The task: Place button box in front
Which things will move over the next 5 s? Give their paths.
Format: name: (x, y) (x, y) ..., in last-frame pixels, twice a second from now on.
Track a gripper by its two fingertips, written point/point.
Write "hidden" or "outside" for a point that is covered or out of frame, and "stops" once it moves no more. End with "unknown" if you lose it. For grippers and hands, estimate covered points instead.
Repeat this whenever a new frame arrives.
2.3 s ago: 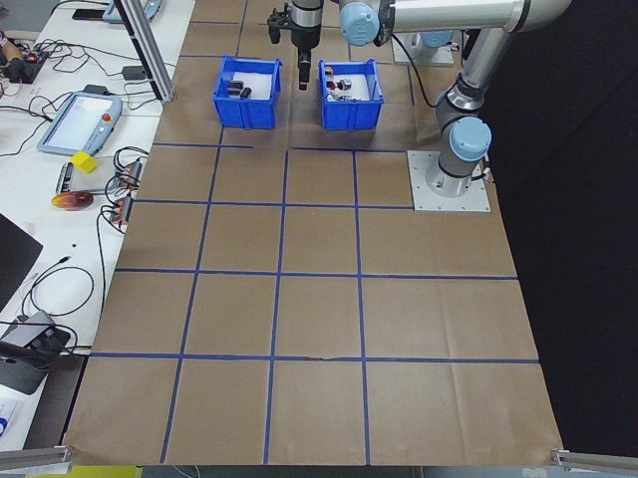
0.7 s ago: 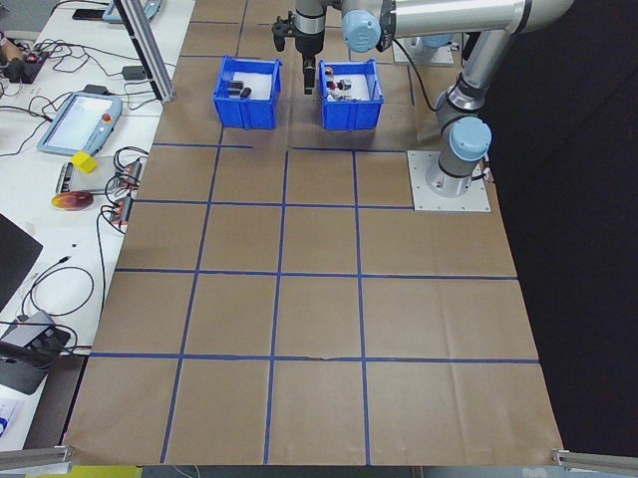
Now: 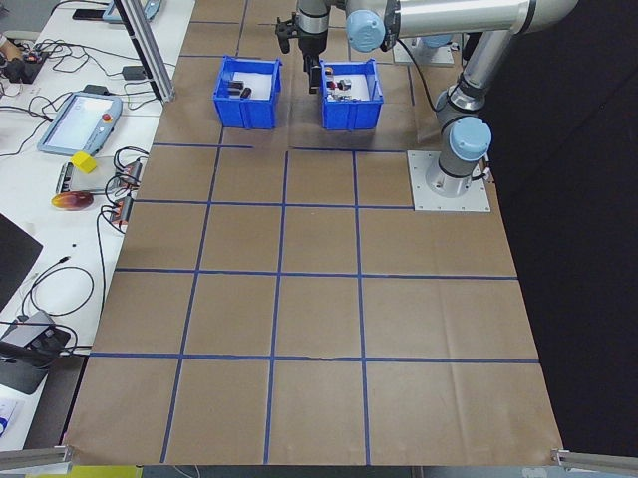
blue bin with push buttons: (351, 95) (351, 95) (351, 95) (351, 95) (351, 95) (351, 95) (351, 95) (351, 95) (350, 95) (341, 97) (329, 96)
blue bin with dark cylinders: (247, 93) (247, 93) (247, 93) (247, 93) (247, 93) (247, 93) (245, 88) (242, 81) (239, 72) (256, 32) (271, 6)
right gripper: (313, 93)/(317, 86) (330, 93)/(339, 86) (333, 85)/(356, 86) (339, 80)/(369, 86) (350, 82)/(378, 84) (361, 83)/(386, 82) (365, 84)/(389, 82) (365, 84)/(387, 82) (365, 83)/(384, 82) (359, 76)/(370, 75) (349, 70)/(355, 69)
left gripper: outside outside outside (262, 45)/(287, 50) (261, 62)/(286, 66) (260, 80)/(285, 82) (260, 81)/(281, 83) (261, 73)/(275, 73) (262, 65)/(269, 65) outside outside

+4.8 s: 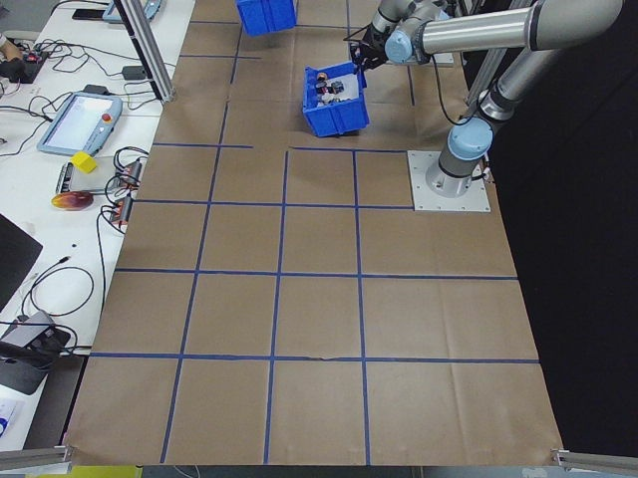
blue bin with push buttons: (335, 99) (319, 93) (302, 87) (279, 83) (254, 79) (241, 78) (244, 81) stops
blue bin with dark cylinders: (266, 6) (278, 5) (291, 4) (293, 4) (292, 5) (295, 6) (303, 7) (312, 10) (321, 19) (331, 30) (335, 38)
right gripper: (355, 72)/(361, 71) (340, 66)/(346, 66) (324, 61)/(331, 61) (301, 58)/(308, 58) (276, 55)/(283, 56) (262, 53)/(272, 56) (262, 52)/(279, 59) (269, 48)/(292, 60) (302, 36)/(329, 48) (332, 44)/(345, 55) (341, 57)/(344, 66)

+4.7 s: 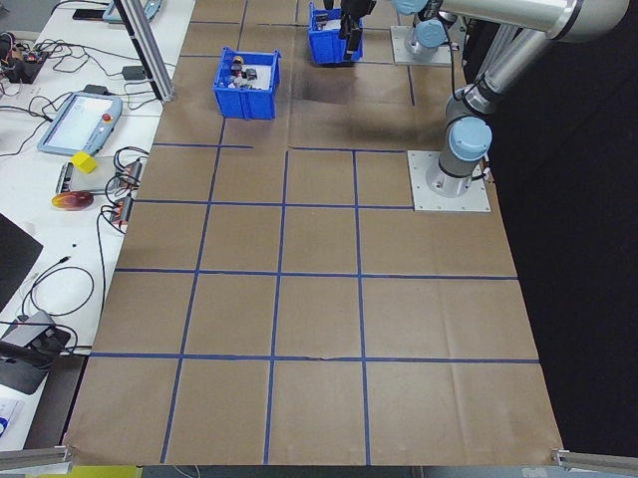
blue bin with dark cylinders: (335, 34) (335, 39) (333, 49) (328, 61) (324, 73) (323, 81) stops
right gripper: (343, 49)/(348, 60) (340, 61)/(342, 70) (336, 66)/(336, 74) (332, 68)/(331, 75) (327, 69)/(327, 76) (325, 70)/(324, 77) (327, 71)/(326, 78) (334, 74)/(333, 81) (340, 78)/(339, 85) (333, 83)/(332, 90) (324, 77)/(323, 84)
left gripper: (355, 23)/(361, 23) (355, 29)/(361, 29) (353, 39)/(359, 39) (350, 51)/(356, 52) (347, 63)/(353, 64) (345, 71)/(353, 72) (344, 69)/(356, 71) (342, 58)/(361, 61) (339, 46)/(365, 51) (320, 23)/(346, 28) outside

